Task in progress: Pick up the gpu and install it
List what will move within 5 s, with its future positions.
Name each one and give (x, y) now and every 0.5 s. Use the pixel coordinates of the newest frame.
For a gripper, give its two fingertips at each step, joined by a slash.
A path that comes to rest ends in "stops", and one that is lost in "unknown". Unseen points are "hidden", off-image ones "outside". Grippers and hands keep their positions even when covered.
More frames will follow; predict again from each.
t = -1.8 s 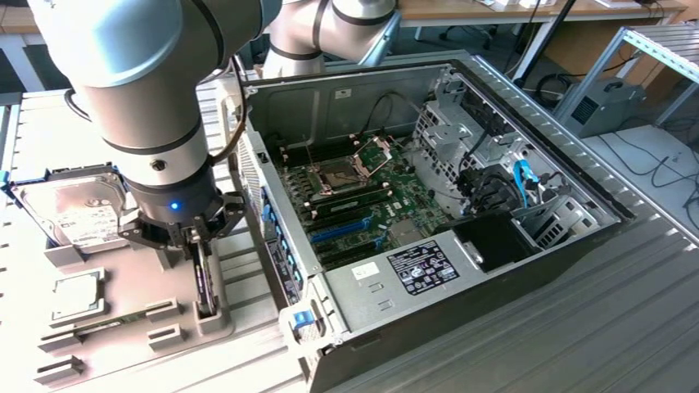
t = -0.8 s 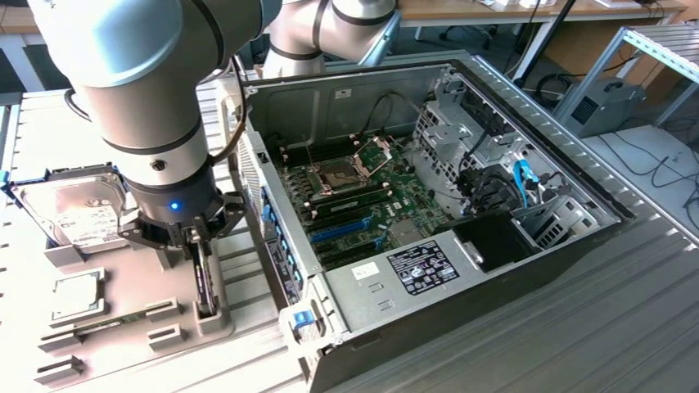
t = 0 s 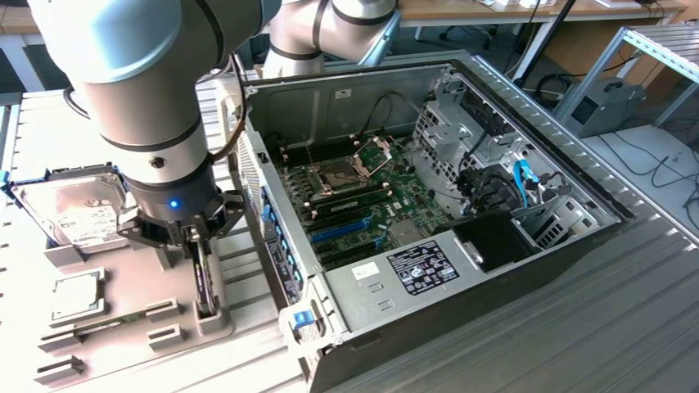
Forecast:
graphics card: (201, 267) (200, 265) (200, 263) (199, 261) (198, 258) (197, 256) (197, 254) (196, 252) (195, 247) (190, 231) (185, 215)
gripper: (268, 232)/(256, 233) (268, 229)/(255, 230) (268, 226)/(255, 228) (268, 223)/(255, 224) (267, 220)/(254, 221) (267, 217)/(254, 219) (267, 214)/(254, 216) (266, 211)/(253, 213) (266, 209)/(253, 210) (265, 195)/(251, 196) (263, 176)/(248, 177)

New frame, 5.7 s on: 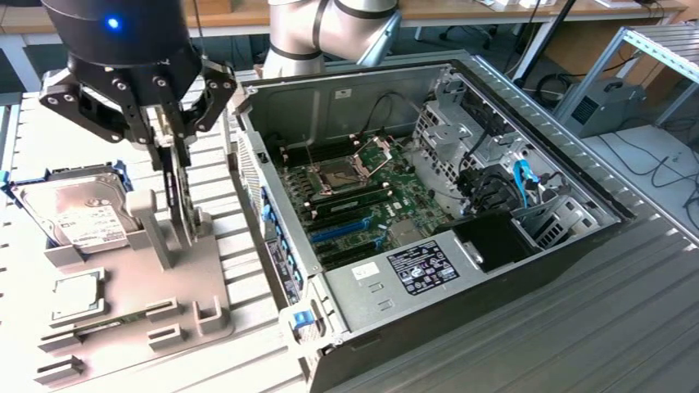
graphics card: (177, 183) (174, 172) (173, 169) (174, 169) (176, 168) (187, 165) (198, 162) (209, 160) (220, 157) (230, 155) (241, 153)
gripper: (261, 145)/(245, 147) (259, 130)/(243, 131) (259, 126)/(242, 127) (259, 126)/(242, 127) (263, 125)/(247, 126) (271, 125)/(255, 126) (281, 124)/(265, 125) (290, 123)/(274, 124) (299, 122)/(283, 123) (310, 121)/(294, 122) (319, 120)/(304, 121)

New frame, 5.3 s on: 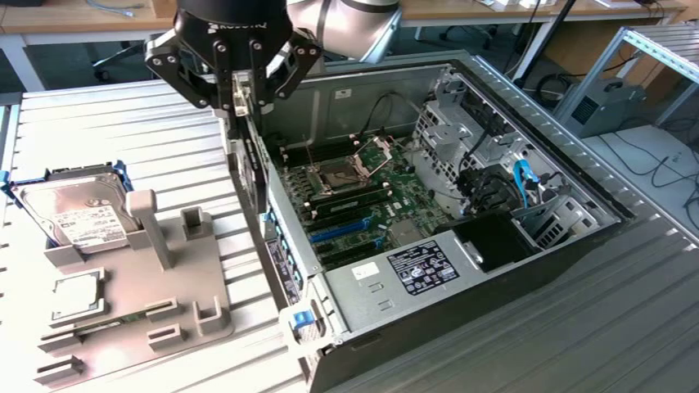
graphics card: (248, 152) (260, 150) (272, 148) (285, 146) (295, 145) (301, 145) (309, 146) (317, 146) (328, 146) (337, 146) (346, 146)
gripper: (324, 120)/(308, 121) (334, 119)/(318, 120) (342, 118)/(327, 119) (350, 117)/(335, 118) (360, 117)/(345, 118) (367, 118)/(352, 119) (373, 120)/(359, 121) (380, 122)/(366, 123) (387, 123)/(373, 124) (400, 124)/(386, 125) (408, 125)/(395, 126)

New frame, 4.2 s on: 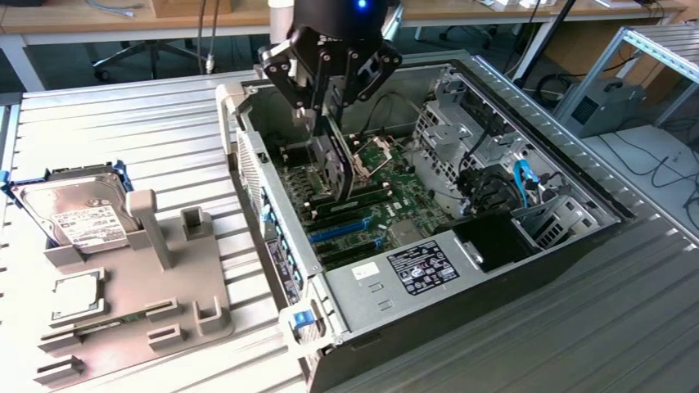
graphics card: (332, 146) (341, 146) (350, 145) (358, 145) (365, 145) (371, 146) (378, 146) (386, 144) (396, 143) (404, 141) (408, 142)
gripper: (392, 124)/(378, 125) (403, 125)/(390, 125) (411, 126)/(398, 126) (418, 127)/(405, 127) (422, 128)/(410, 128) (428, 129)/(415, 130) (433, 130)/(421, 131) (441, 131)/(429, 131) (454, 130)/(442, 131) (463, 130)/(451, 131) (467, 131)/(455, 132)

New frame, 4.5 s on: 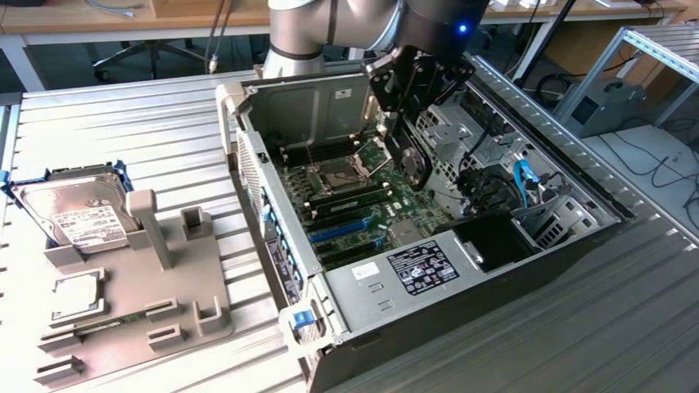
graphics card: (404, 141) (408, 142) (412, 142) (416, 143) (426, 144) stops
gripper: (463, 130)/(451, 131) (467, 131)/(455, 132) (468, 132)/(457, 134) (473, 134)/(462, 136) (482, 136)/(472, 138) stops

